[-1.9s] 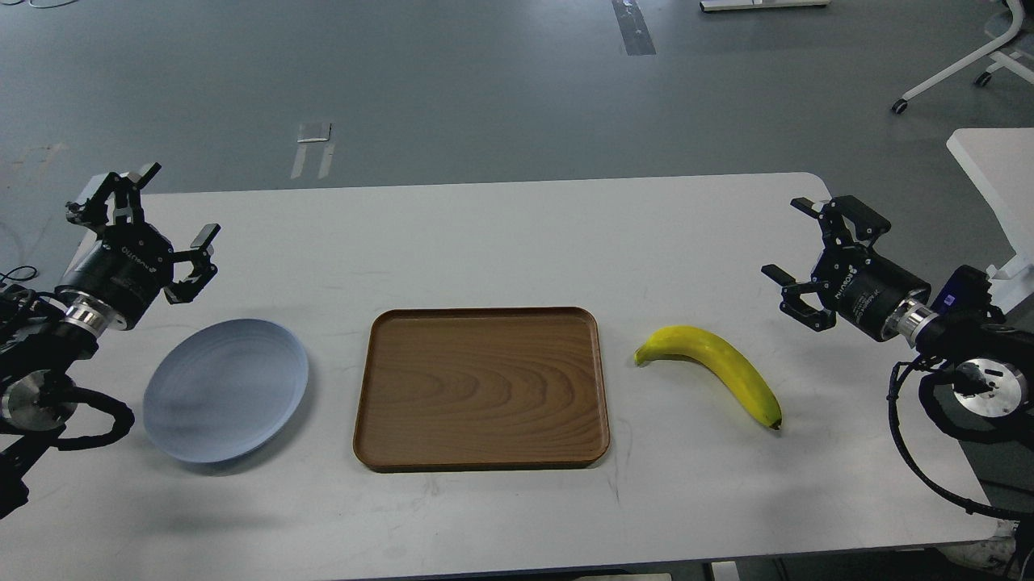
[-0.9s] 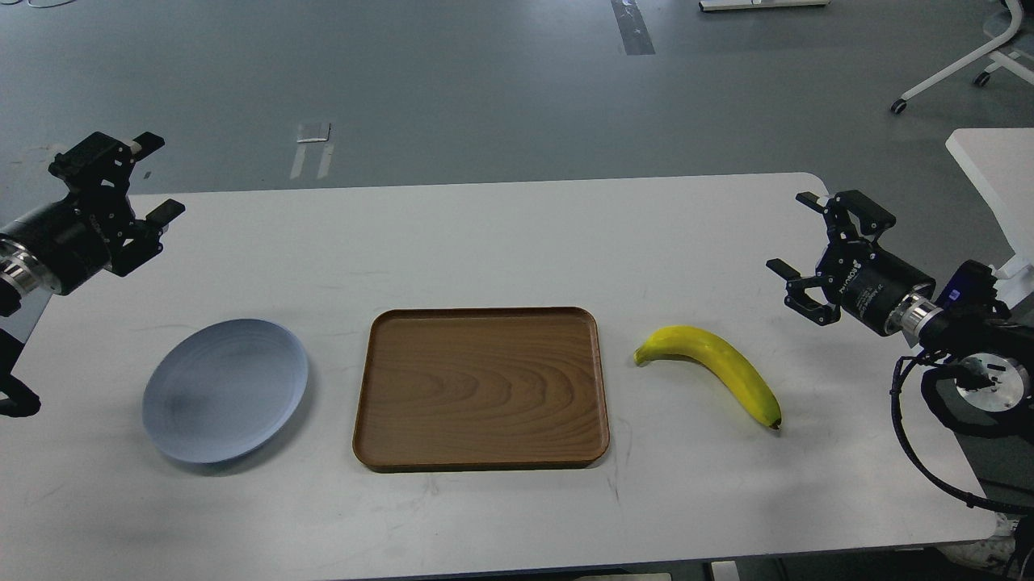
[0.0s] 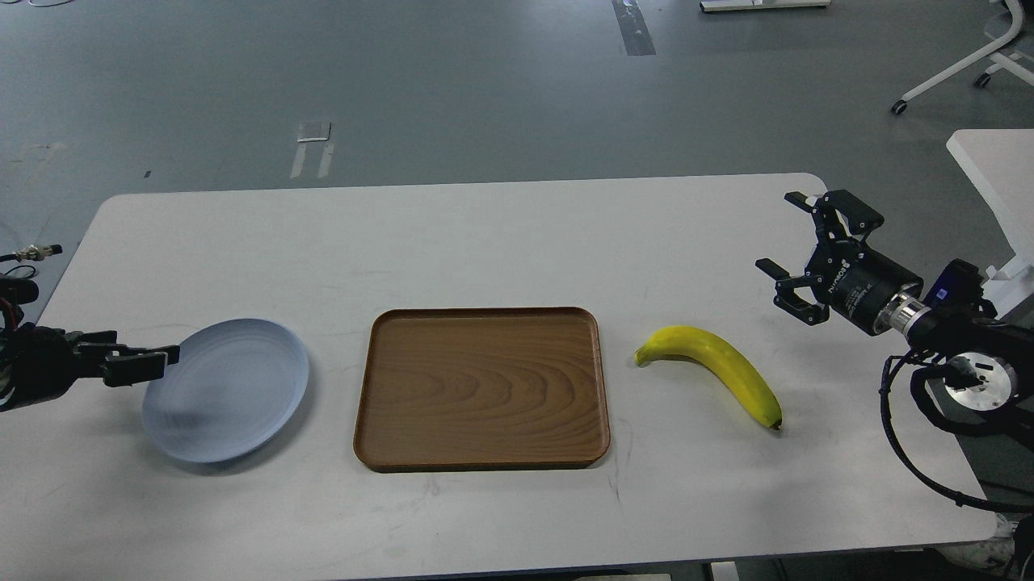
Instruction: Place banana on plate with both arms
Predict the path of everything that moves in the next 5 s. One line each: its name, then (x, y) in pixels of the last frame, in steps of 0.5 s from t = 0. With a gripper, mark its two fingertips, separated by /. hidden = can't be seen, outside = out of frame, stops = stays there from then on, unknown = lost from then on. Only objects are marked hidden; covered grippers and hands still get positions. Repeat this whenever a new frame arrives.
blue plate: (226, 391) (221, 391) (223, 391) (238, 366) (305, 312) (453, 350) (493, 375) (500, 372) (507, 375) stops
robot's left gripper: (182, 346)/(124, 334) (181, 378)/(140, 375) (165, 379)/(165, 379) (167, 356)/(167, 356) (254, 263)/(254, 263) (430, 296)/(430, 296) (460, 323)/(460, 323) (485, 329)/(444, 310) (455, 170)/(423, 202) (204, 138)/(247, 195) (168, 141)/(220, 195)
robot's right gripper: (791, 191)/(762, 253) (792, 191)/(762, 253) (791, 195)/(762, 257) (786, 195)/(757, 257) (788, 194)/(759, 256) (797, 192)/(768, 254) (816, 192)/(787, 255) (816, 193)/(787, 255) (821, 192)/(791, 254) (798, 208)/(778, 270) (755, 261)/(791, 283)

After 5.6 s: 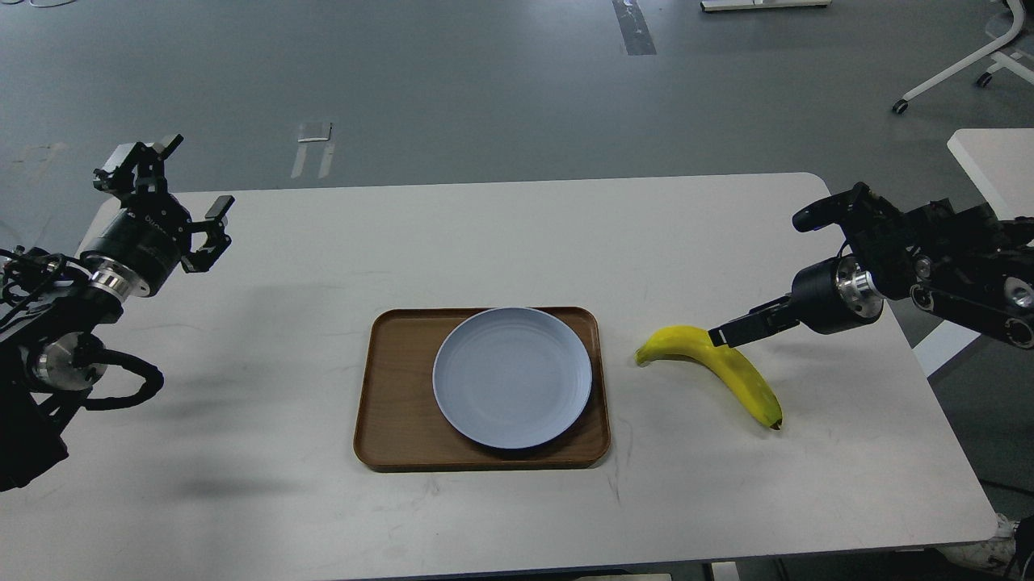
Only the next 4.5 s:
yellow banana: (716, 368) (707, 350) (696, 325) (603, 295) (534, 341) (512, 362) (518, 355) (516, 367) stops
robot's left gripper: (168, 133)/(221, 188) (171, 127)/(224, 182) (166, 125)/(220, 181) (155, 107)/(211, 164) (154, 105)/(211, 163) (159, 103)/(216, 160) (153, 100)/(211, 157) (151, 97)/(209, 155) (153, 97)/(211, 154) (194, 131)/(244, 187)
robot's right gripper: (718, 332)/(765, 314) (711, 360)/(744, 340) (714, 353)/(714, 353) (623, 277)/(623, 277) (534, 344)/(534, 344) (514, 358)/(514, 358) (513, 351)/(531, 339) (510, 355)/(554, 325) (571, 181)/(613, 199) (730, 137)/(705, 198)

